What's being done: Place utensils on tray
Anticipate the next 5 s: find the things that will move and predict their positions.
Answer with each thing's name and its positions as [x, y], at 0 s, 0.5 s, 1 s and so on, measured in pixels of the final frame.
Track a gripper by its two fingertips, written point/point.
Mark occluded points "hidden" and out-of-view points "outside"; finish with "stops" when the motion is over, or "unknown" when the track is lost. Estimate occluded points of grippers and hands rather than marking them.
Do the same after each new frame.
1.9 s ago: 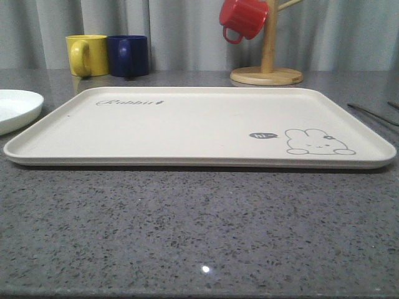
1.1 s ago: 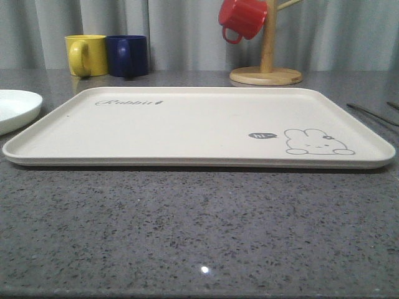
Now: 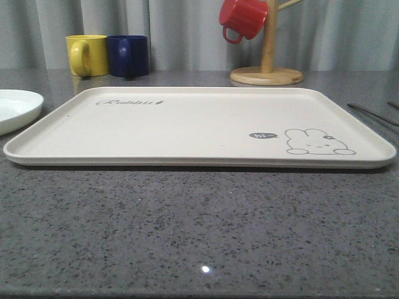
white plate: [14, 110] [14, 110] [14, 110] [14, 110] [14, 110] [14, 107] [19, 67] [56, 28] [115, 66] [138, 94] [144, 110]
robot's left gripper: outside outside outside outside outside outside outside outside [28, 13]/[29, 13] [54, 51]/[55, 51] [54, 55]/[60, 52]

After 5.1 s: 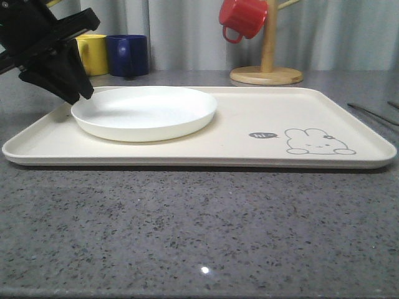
robot's left gripper: [52, 56]/[63, 51] [39, 15]/[57, 8] outside outside outside outside outside outside outside outside outside
robot's right gripper: outside outside outside outside outside outside outside outside outside [387, 55]/outside [370, 96]/outside

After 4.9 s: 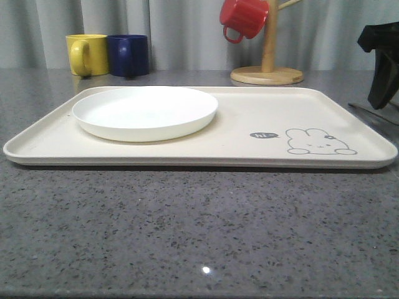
metal fork: [378, 116] [378, 116] [375, 115] [379, 71] [353, 65] [316, 87] [279, 109] [257, 123] stops
robot's right gripper: [372, 92]/outside [370, 109]/[398, 111] [382, 110]/[386, 110] [387, 57]/[391, 58] [323, 45]/[327, 46] [260, 79]/[264, 80] [244, 95]/[247, 95] [241, 101]/[245, 102] [232, 100]/[253, 103] [286, 40]/[310, 42] outside

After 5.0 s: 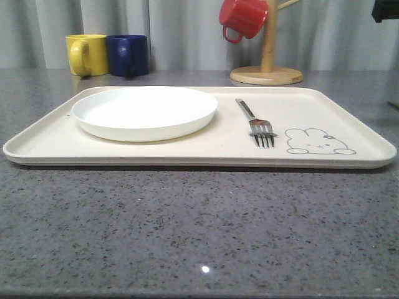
metal chopsticks: [394, 105] [394, 105] [394, 105] [393, 100] [382, 77] [330, 85] [296, 123] [291, 128] stops
robot's right gripper: outside outside outside outside [390, 59]/outside [302, 55]/[310, 57] [279, 99]/[286, 101] [271, 102]/[291, 107] [308, 53]/[334, 58] outside outside

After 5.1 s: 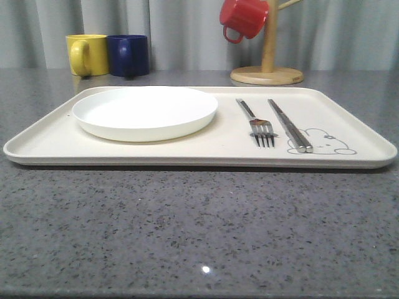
metal spoon: hidden hidden hidden hidden hidden [338, 111] [334, 124] [330, 130] stops
robot's right gripper: outside outside outside outside outside [313, 77]/[318, 78] [307, 102]/[312, 103] [298, 95]/[319, 98] outside outside outside

